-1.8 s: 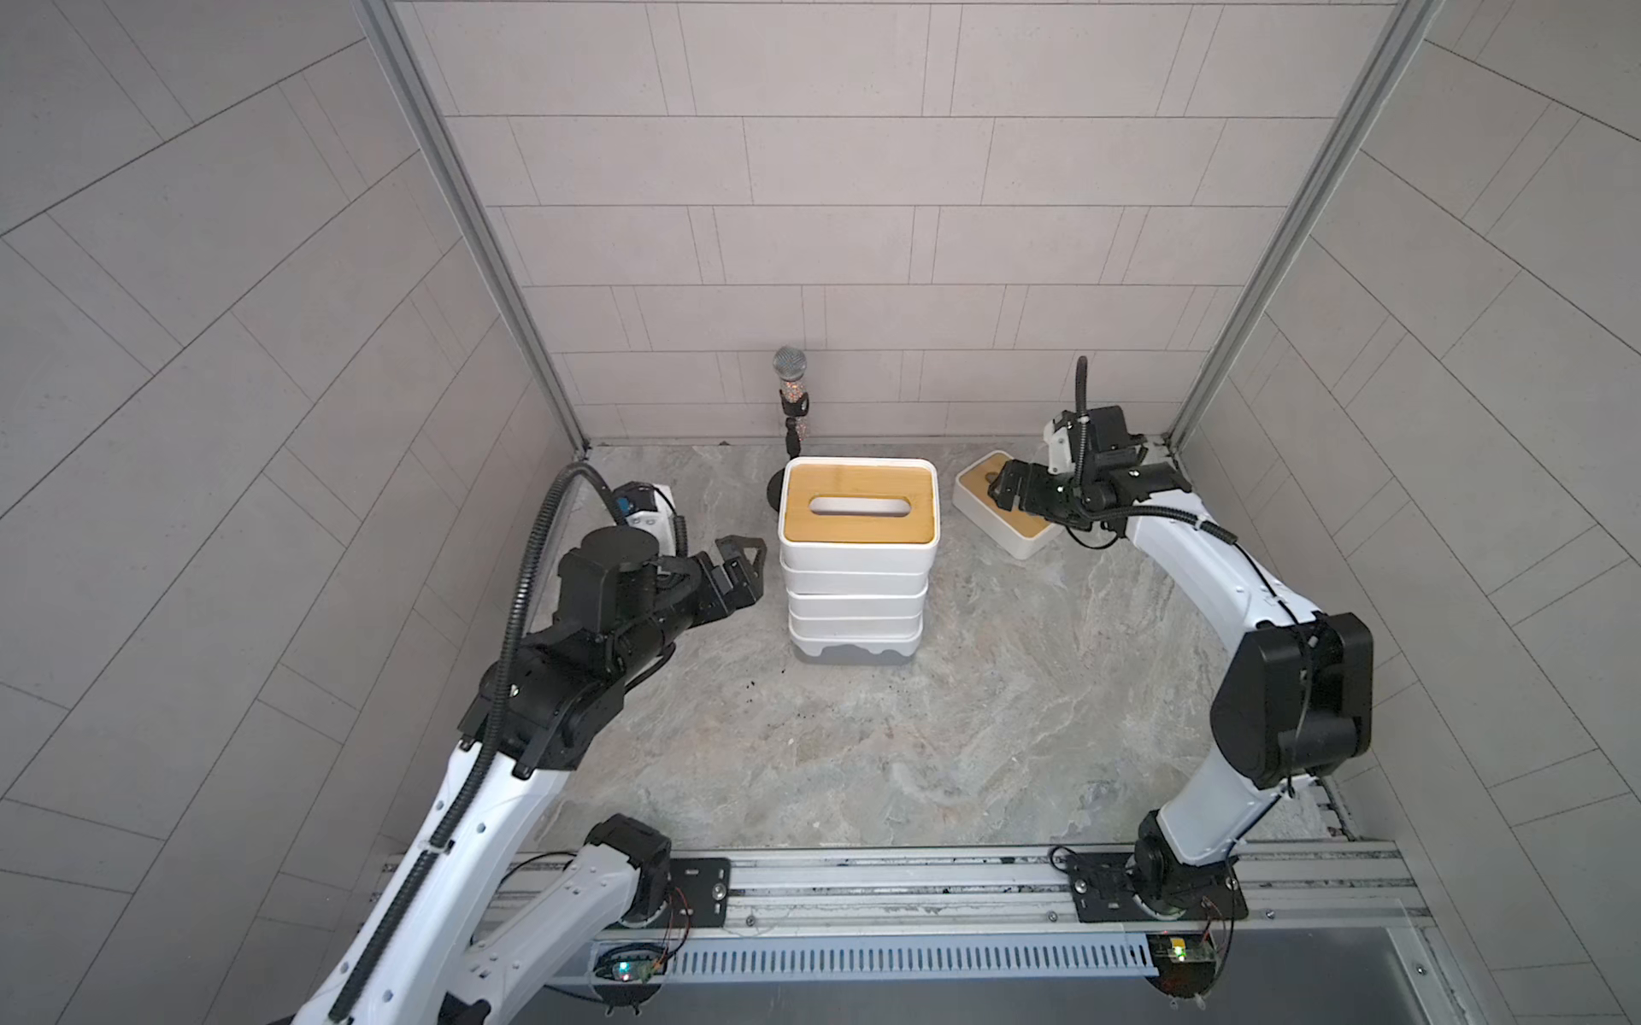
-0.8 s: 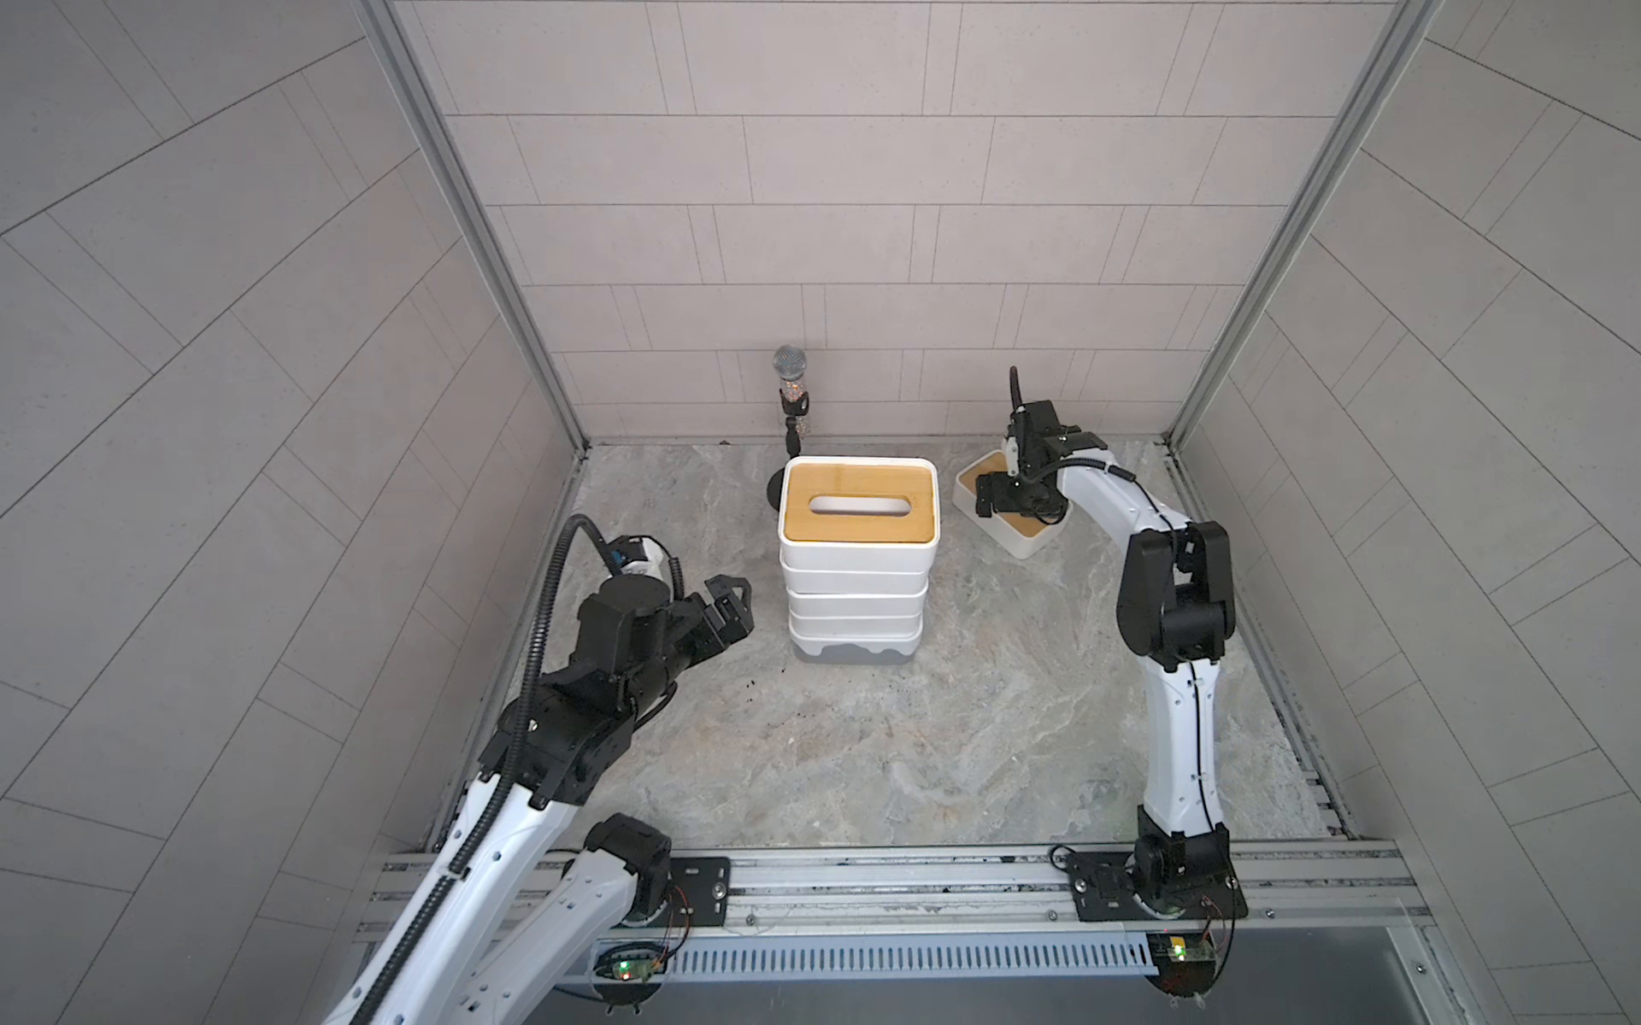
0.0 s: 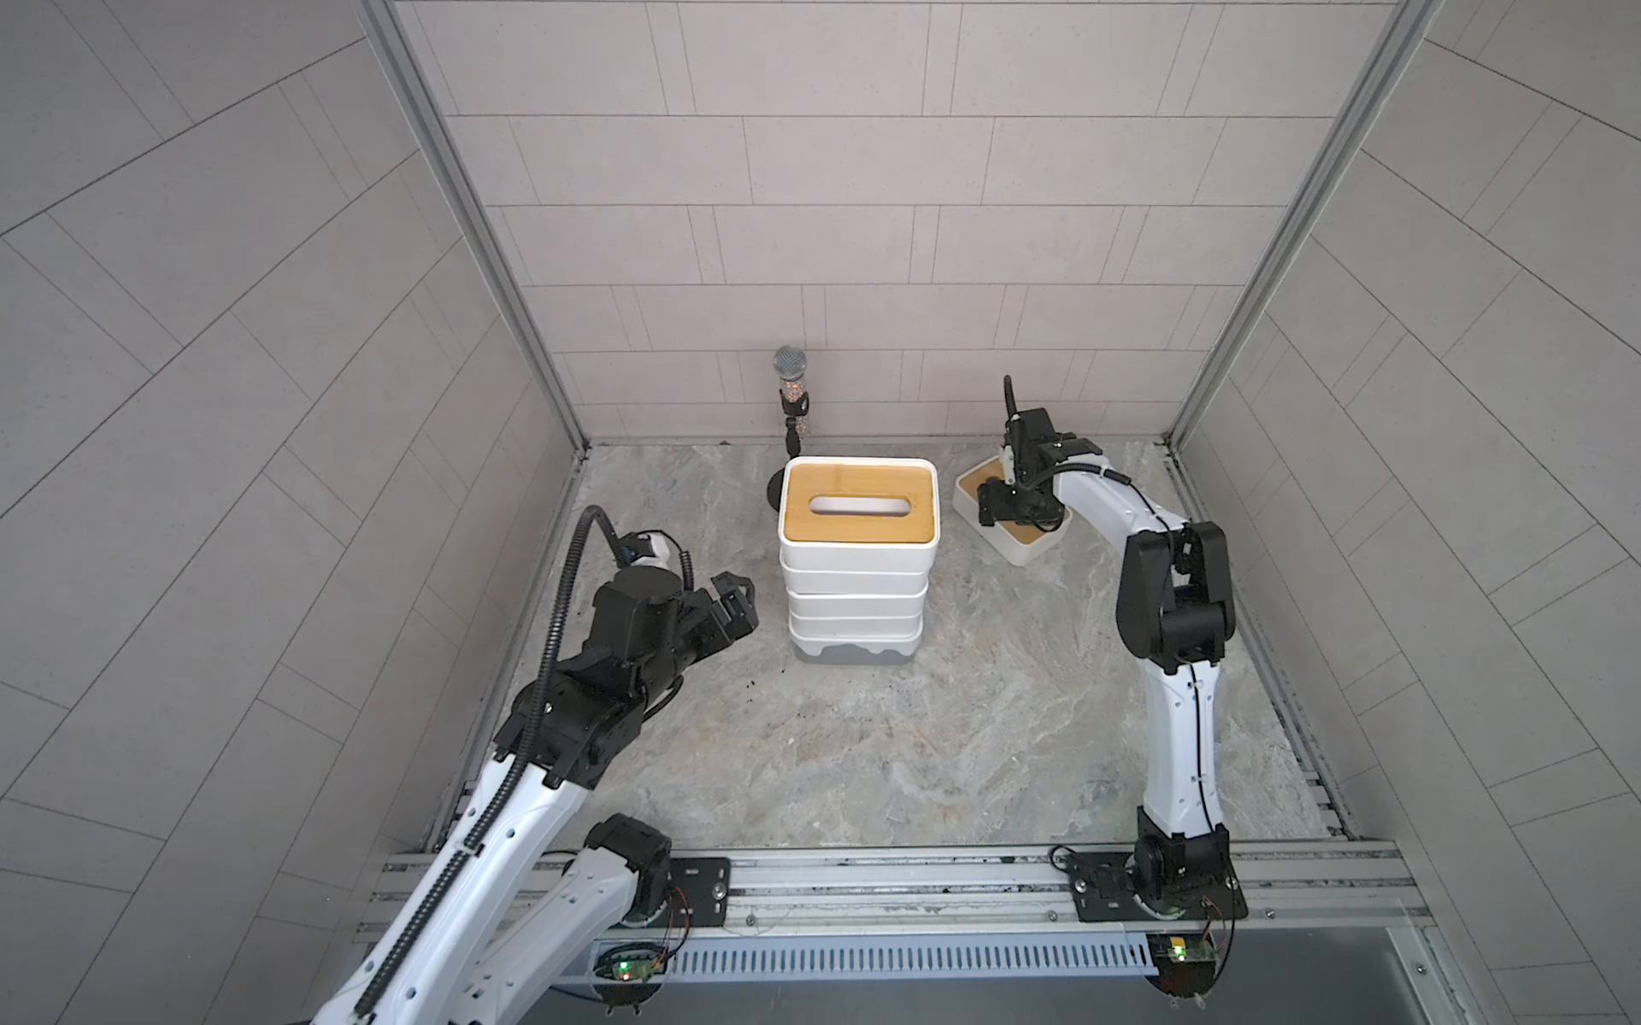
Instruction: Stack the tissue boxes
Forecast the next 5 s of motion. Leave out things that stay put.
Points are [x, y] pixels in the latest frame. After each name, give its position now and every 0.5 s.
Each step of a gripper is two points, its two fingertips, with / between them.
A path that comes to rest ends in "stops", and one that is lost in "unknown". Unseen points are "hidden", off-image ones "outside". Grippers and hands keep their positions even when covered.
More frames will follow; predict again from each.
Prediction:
white tissue box with bamboo lid: [1013, 510] [1026, 525] [1032, 536] [1038, 540] [1052, 542] [1088, 503] [1077, 475] [1002, 481] [954, 490] [936, 490] [922, 484]
left gripper: [751, 579]/[741, 594] [759, 577]/[749, 589] [765, 577]/[755, 589] [765, 572]/[755, 586] [757, 556]/[747, 573] [759, 522]/[749, 540] [808, 478]/[797, 495] [874, 460]/[859, 476] [917, 448]/[899, 467] [903, 441]/[885, 461] [880, 439]/[862, 461]
right gripper: [980, 507]/[995, 520] [992, 523]/[1008, 536] [995, 533]/[1010, 546] [999, 537]/[1012, 550] [1012, 544]/[1024, 556] [1048, 518]/[1057, 534] [1042, 504]/[1050, 523] [978, 526]/[990, 542] [930, 545]/[946, 558] stops

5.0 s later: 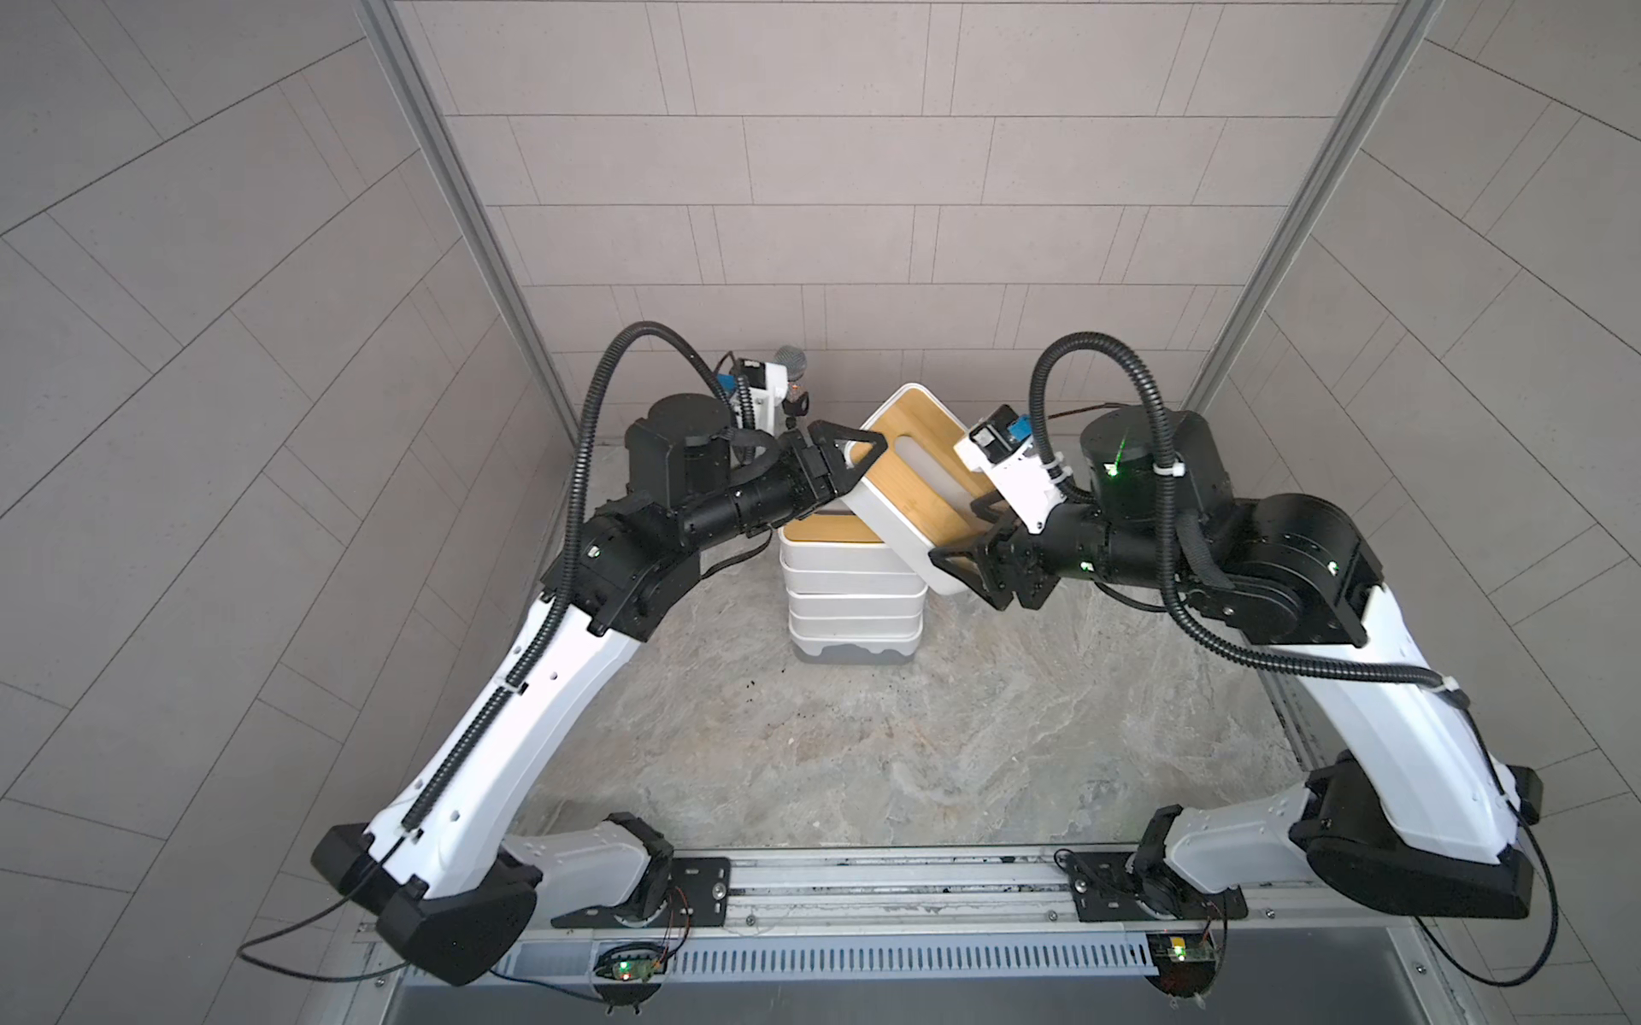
white tissue box with bamboo lid: [926, 487] [877, 448] [864, 444] [866, 452] [861, 462] [855, 471] [845, 482] stops
left gripper: [885, 441]/[867, 461] [813, 420]/[803, 456] [801, 424]/[793, 462] [807, 434]/[797, 470] [805, 441]/[795, 477] [803, 447]/[793, 482] [800, 454]/[790, 490] [797, 456]/[787, 492] [790, 448]/[782, 487] [785, 433]/[779, 467] [819, 442]/[809, 473]
right gripper: [928, 556]/[946, 566] [951, 484]/[964, 500] [918, 454]/[929, 474] [902, 454]/[914, 474] [894, 457]/[908, 477] [893, 459]/[908, 479] [895, 459]/[908, 479] [897, 461]/[910, 479] [895, 461]/[910, 479] [907, 482]/[920, 497] [894, 490]/[908, 504]

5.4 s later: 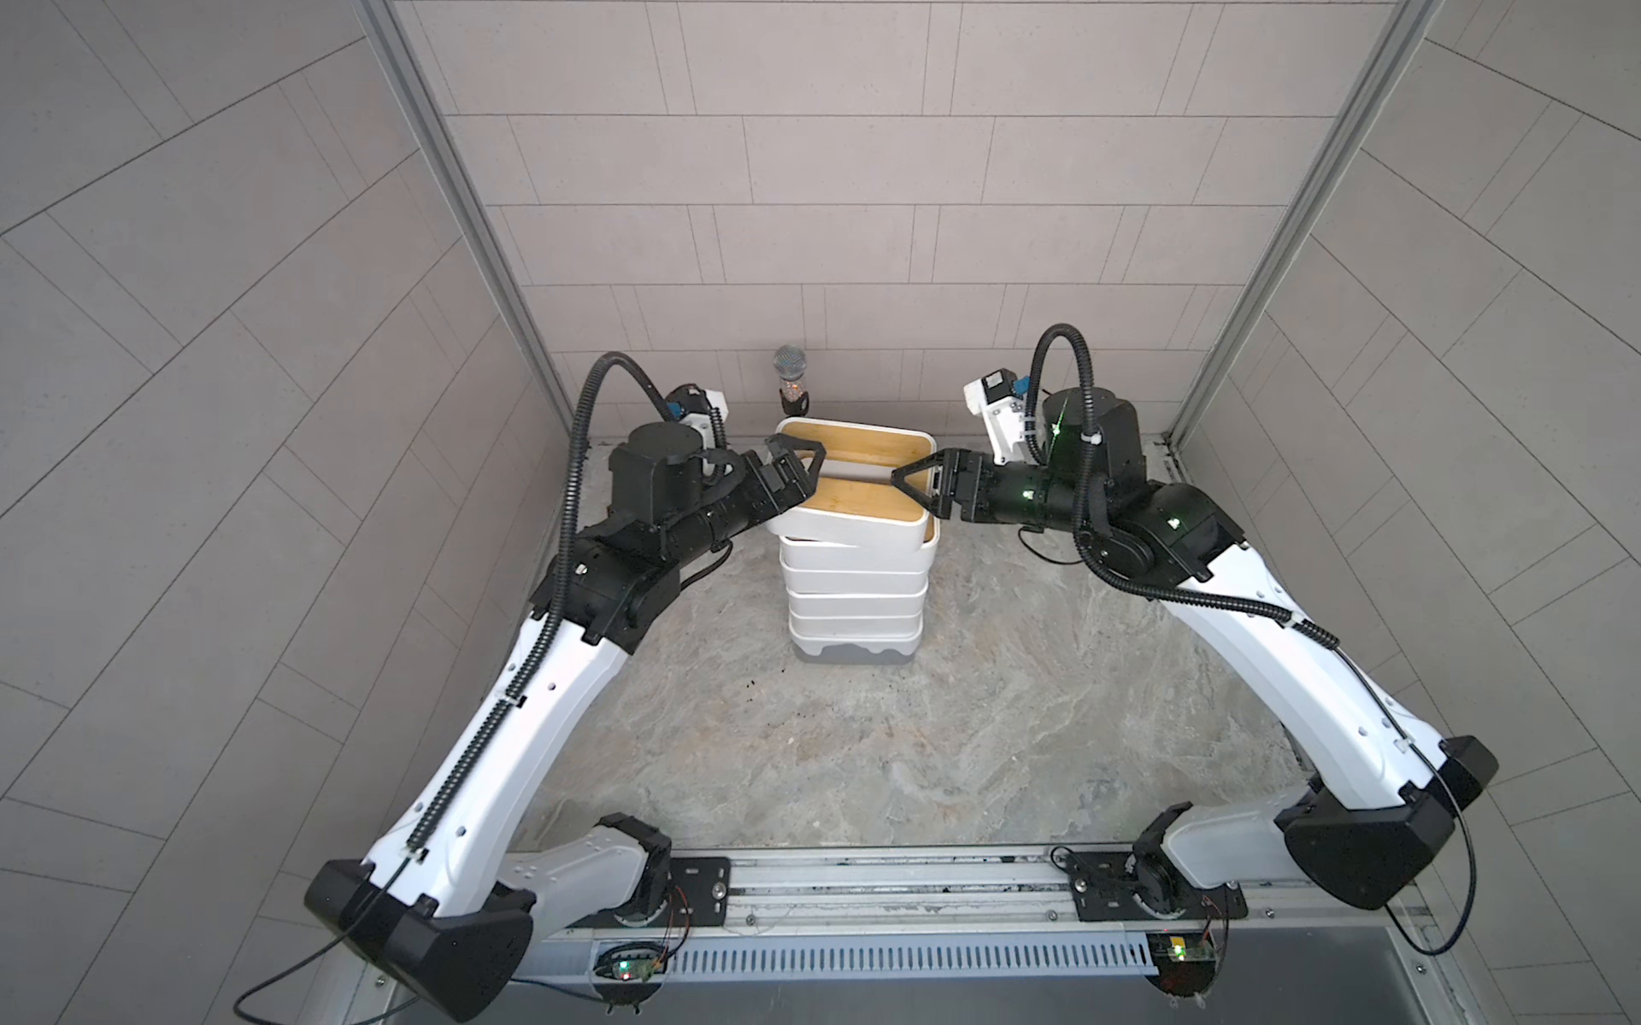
left gripper: [823, 446]/[813, 477] [826, 452]/[815, 480] [829, 459]/[816, 484] [830, 462]/[818, 486] [828, 456]/[818, 482] [830, 457]/[819, 483] [834, 459]/[821, 484] [836, 459]/[823, 484] [829, 461]/[818, 487] [713, 483]/[723, 518] [603, 579]/[663, 584]
right gripper: [892, 474]/[908, 492] [898, 475]/[912, 492] [903, 476]/[917, 492] [920, 476]/[933, 491] [959, 484]/[971, 499] [958, 501]/[969, 514] [943, 505]/[956, 518] [941, 510]/[954, 522] [941, 510]/[954, 523] [1028, 529]/[1033, 552] [1086, 567]/[1082, 597]

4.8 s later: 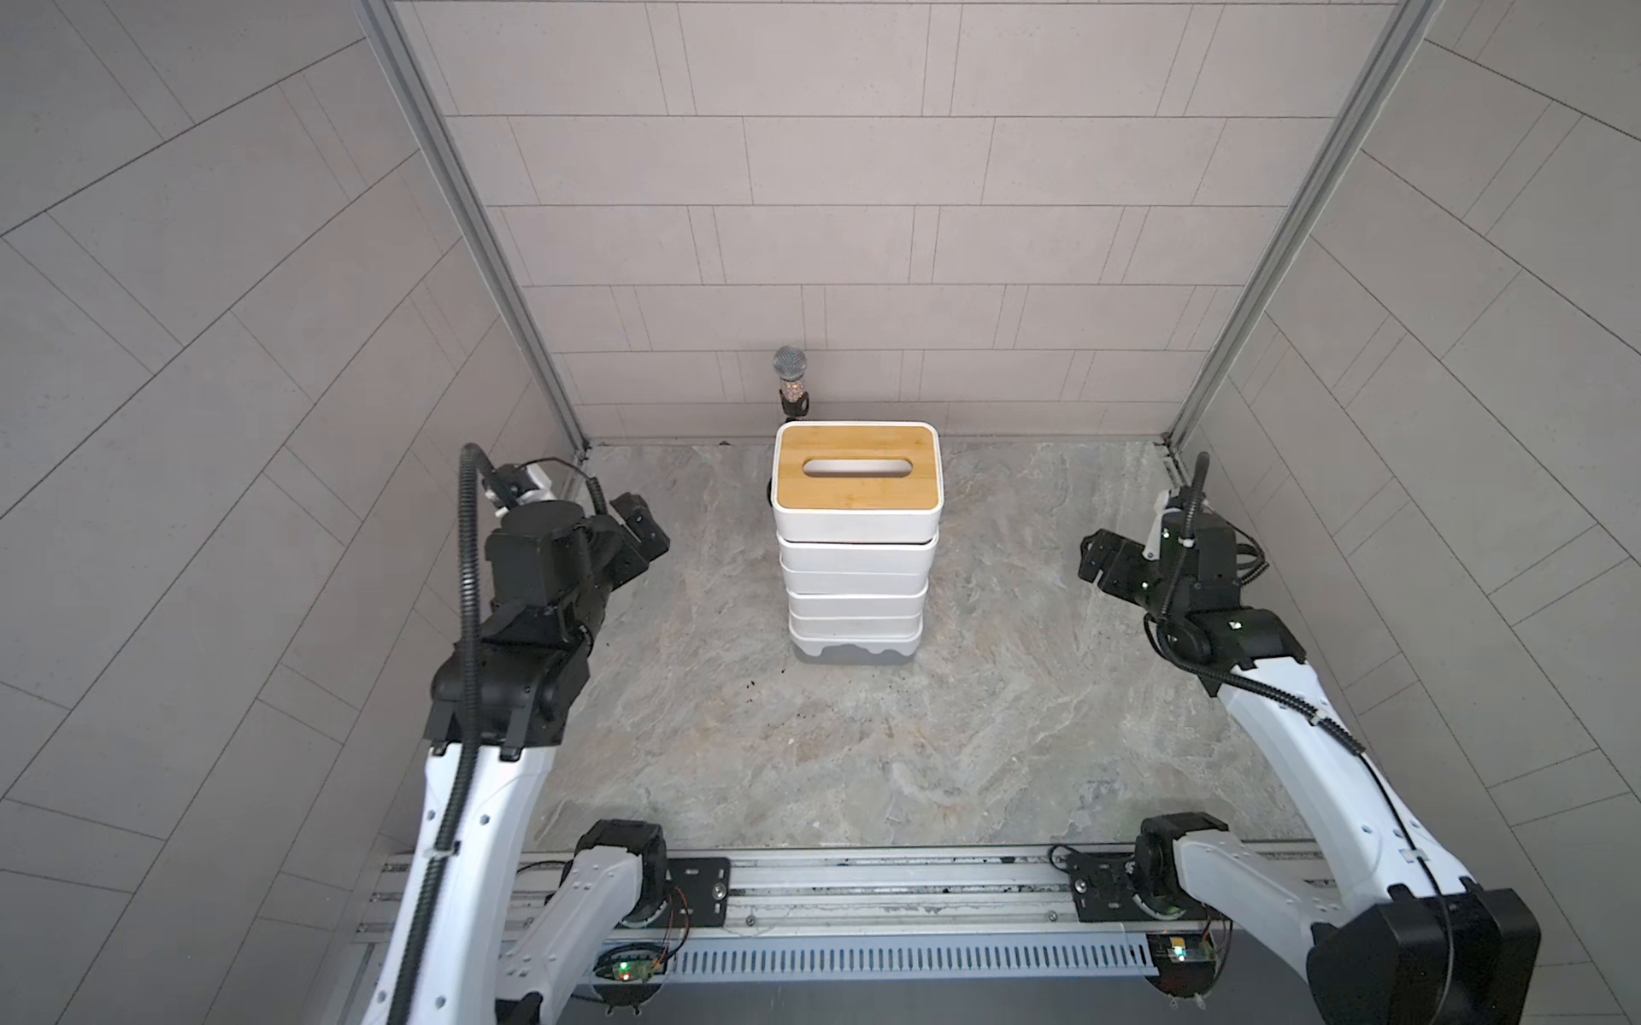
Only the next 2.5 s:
left gripper: [639, 497]/[661, 538] [565, 668]/[668, 634] [593, 627]/[694, 601] [609, 602]/[710, 582] stops
right gripper: [1085, 541]/[1085, 571] [1085, 596]/[1084, 624] [1067, 589]/[1120, 599] [1056, 583]/[1141, 584] stops

